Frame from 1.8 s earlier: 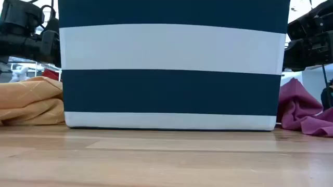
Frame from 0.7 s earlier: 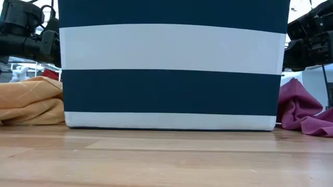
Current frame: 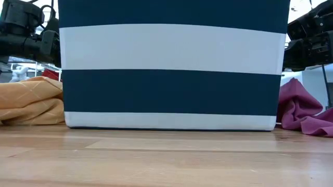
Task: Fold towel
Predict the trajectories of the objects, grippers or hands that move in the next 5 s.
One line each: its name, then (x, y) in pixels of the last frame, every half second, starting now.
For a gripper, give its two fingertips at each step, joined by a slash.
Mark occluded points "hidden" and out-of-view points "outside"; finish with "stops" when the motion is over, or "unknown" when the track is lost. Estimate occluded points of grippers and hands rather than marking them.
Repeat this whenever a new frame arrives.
robot's left gripper: (98, 63)/(97, 61) (98, 63)/(97, 61) (98, 63)/(97, 61) (98, 63)/(97, 61) (98, 63)/(97, 61) (98, 63)/(97, 61) (98, 63)/(97, 61) (98, 62)/(97, 60) outside outside outside

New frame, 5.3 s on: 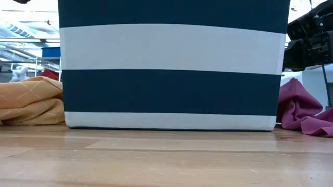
navy and white striped basket: (173, 61) (173, 61) (173, 61) (173, 61) (173, 61) (173, 61) (173, 61) (173, 60) (170, 59) (160, 61) (160, 61)
robot's right gripper: (259, 62)/(254, 64) (259, 62)/(254, 64) (259, 62)/(254, 64) (259, 62)/(254, 64) (259, 62)/(254, 64) (259, 62)/(254, 64) (258, 58)/(253, 60) (262, 1)/(257, 7) (255, 25)/(250, 30) (259, 49)/(256, 53) outside

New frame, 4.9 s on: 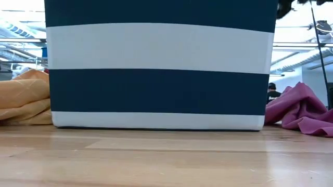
navy and white striped basket: (160, 61) (160, 61) (160, 61) (162, 61) (163, 61) (163, 61) (163, 61) (160, 62) (166, 61) (177, 62) (189, 65)
robot's left gripper: outside outside outside outside outside outside (94, 7)/(94, 1) (95, 24)/(97, 19) (107, 36)/(110, 33) (122, 45)/(126, 44) (130, 25)/(133, 22)
robot's right gripper: outside outside outside (317, 14)/(305, 26) (295, 75)/(291, 79) outside/(318, 32) outside/(321, 0) (315, 19)/(291, 32) (244, 60)/(239, 62) (230, 85)/(230, 84) (236, 67)/(235, 67)

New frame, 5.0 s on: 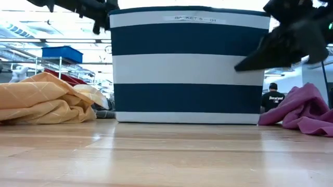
magenta towel: (303, 112) (303, 112) (304, 112) (304, 113) (304, 113) (302, 100) (300, 88) (298, 110) (294, 107) (293, 115) (292, 123)
robot's left gripper: (130, 25)/(133, 22) outside outside outside (138, 0)/outside outside (121, 6)/outside (165, 63)/(161, 57) (188, 85)/(187, 81) (199, 95)/(198, 93) (197, 100)/(195, 99)
robot's right gripper: (236, 67)/(235, 67) (283, 62)/(276, 64) (315, 81)/(305, 80) (323, 93)/(313, 91) (319, 94)/(313, 93) (309, 83)/(309, 83) (319, 39)/(319, 39) outside outside/(317, 72) outside/(299, 87) (281, 141)/(248, 134)

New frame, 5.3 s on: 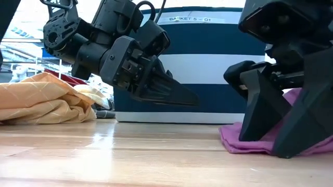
magenta towel: (291, 128) (294, 102) (299, 80) (291, 72) (284, 70) (282, 71) (283, 71) (281, 62) (255, 48) (217, 49) (208, 53)
robot's left gripper: (196, 102)/(194, 100) (202, 87)/(199, 84) (218, 56)/(211, 54) (226, 111)/(214, 118) (233, 116)/(230, 126) (228, 120)/(229, 128) (231, 118)/(231, 121) (223, 94)/(223, 94) outside outside outside
robot's right gripper: (270, 163)/(244, 151) (257, 113)/(257, 113) outside outside outside outside outside outside outside outside outside

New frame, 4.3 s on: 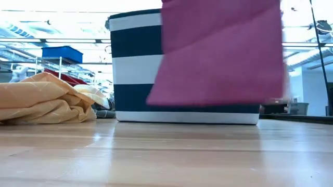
magenta towel: (221, 48) (212, 52) (203, 55) (139, 64) (86, 74) (139, 72) (139, 66) (139, 61) (141, 59) (77, 62) (197, 63)

